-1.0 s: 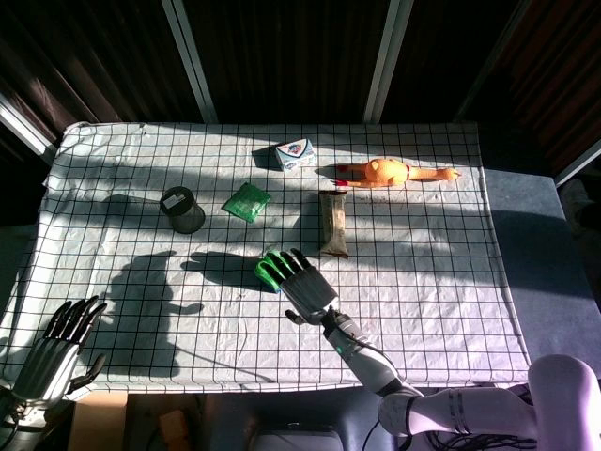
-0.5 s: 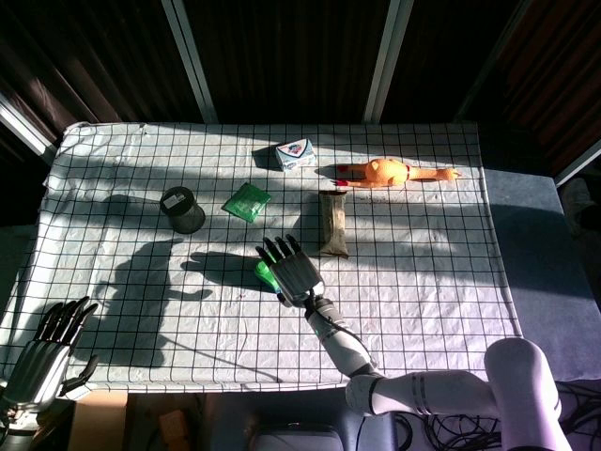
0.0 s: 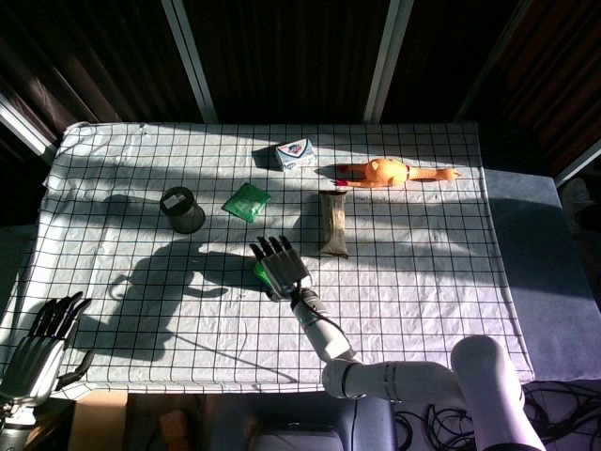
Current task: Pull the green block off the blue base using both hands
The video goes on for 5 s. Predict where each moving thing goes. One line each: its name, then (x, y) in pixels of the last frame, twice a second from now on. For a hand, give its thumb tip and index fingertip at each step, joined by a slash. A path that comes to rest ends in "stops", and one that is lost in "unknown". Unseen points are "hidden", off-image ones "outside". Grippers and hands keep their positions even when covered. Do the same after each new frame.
green toy block: (269, 269) (271, 267) (279, 255) (277, 253) (270, 261) (269, 280) (233, 291) (224, 290) (223, 291) (227, 285) (239, 273)
blue toy block: (271, 278) (272, 276) (279, 265) (277, 262) (269, 268) (259, 289) (224, 301) (220, 299) (220, 300) (217, 295) (201, 285)
left robot hand: (92, 350)/(90, 300) (93, 350)/(92, 299) (96, 348)/(95, 296) (96, 347)/(95, 295) (111, 348)/(111, 294) (162, 338)/(160, 273) (208, 328)/(215, 269) (217, 325)/(215, 268) (216, 318)/(210, 276) (211, 310)/(205, 273) (194, 302)/(186, 264)
right robot hand: (269, 292)/(250, 244) (273, 288)/(256, 237) (285, 272)/(274, 225) (285, 270)/(280, 234) (278, 279)/(268, 241) (278, 300)/(266, 258) (242, 313)/(230, 270) (232, 312)/(223, 268) (231, 312)/(222, 268) (235, 307)/(227, 263) (246, 295)/(238, 251)

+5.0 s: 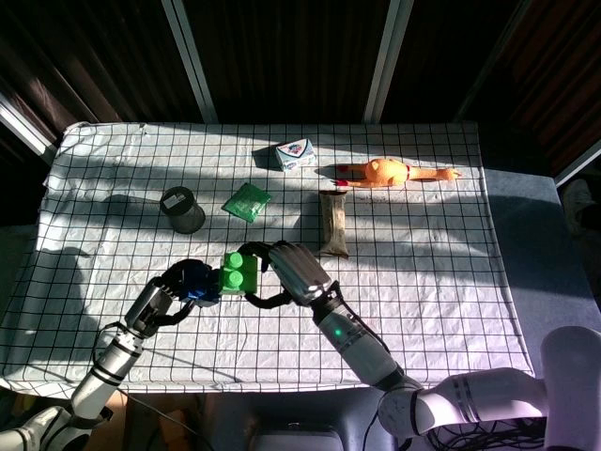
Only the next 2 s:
green toy block: (239, 273) (313, 260) (336, 279) stops
blue toy block: (201, 285) (166, 283) (170, 297) (173, 303) (171, 309)
left robot hand: (194, 302)/(186, 264) (164, 300)/(153, 265) (172, 311)/(174, 279) (168, 319)/(170, 279) (156, 326)/(158, 274)
right robot hand: (246, 295)/(238, 251) (318, 279)/(314, 241) (343, 295)/(335, 260) (368, 301)/(356, 259) (399, 302)/(383, 248)

